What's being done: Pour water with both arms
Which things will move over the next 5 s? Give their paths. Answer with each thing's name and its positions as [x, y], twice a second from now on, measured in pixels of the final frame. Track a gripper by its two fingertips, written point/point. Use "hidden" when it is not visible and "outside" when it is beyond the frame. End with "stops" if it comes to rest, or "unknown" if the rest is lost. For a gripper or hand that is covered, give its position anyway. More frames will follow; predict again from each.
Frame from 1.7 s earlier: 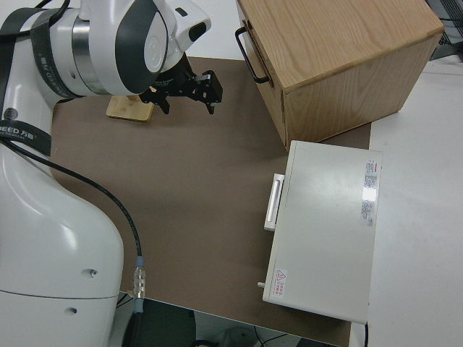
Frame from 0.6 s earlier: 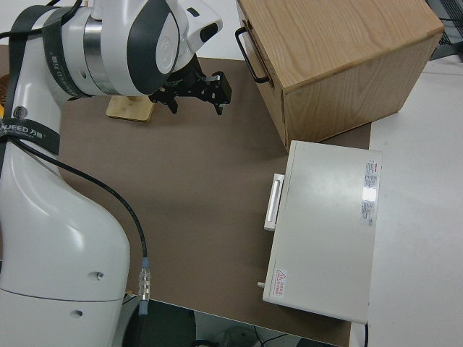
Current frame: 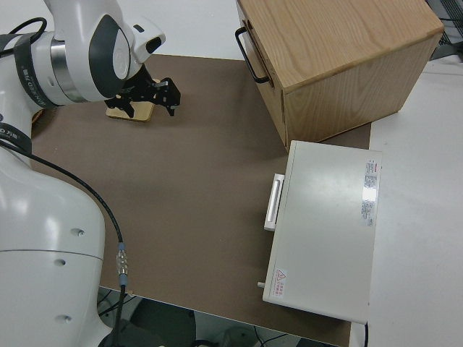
right gripper: [132, 117]/[172, 116] [125, 105]/[161, 103] [120, 93]/[150, 91] [119, 86]/[146, 84] [118, 79]/[142, 77] [119, 74]/[139, 72] [121, 72]/[139, 69] [130, 67]/[146, 65] [149, 63]/[167, 61] [140, 80]/[157, 79] [110, 110]/[126, 111]

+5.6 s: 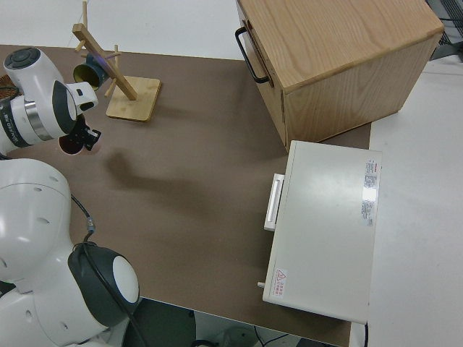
pink mug: [78, 142] [72, 147] [66, 152] [61, 155] stops
right gripper: [74, 147]/[89, 150] [67, 152]/[82, 156] [61, 158]/[75, 163] [62, 158]/[77, 164] [91, 140]/[116, 145] [121, 121]/[155, 127] [146, 110]/[187, 116] [164, 111]/[206, 117] [182, 112]/[226, 118] [173, 112]/[217, 117] [171, 112]/[215, 116]

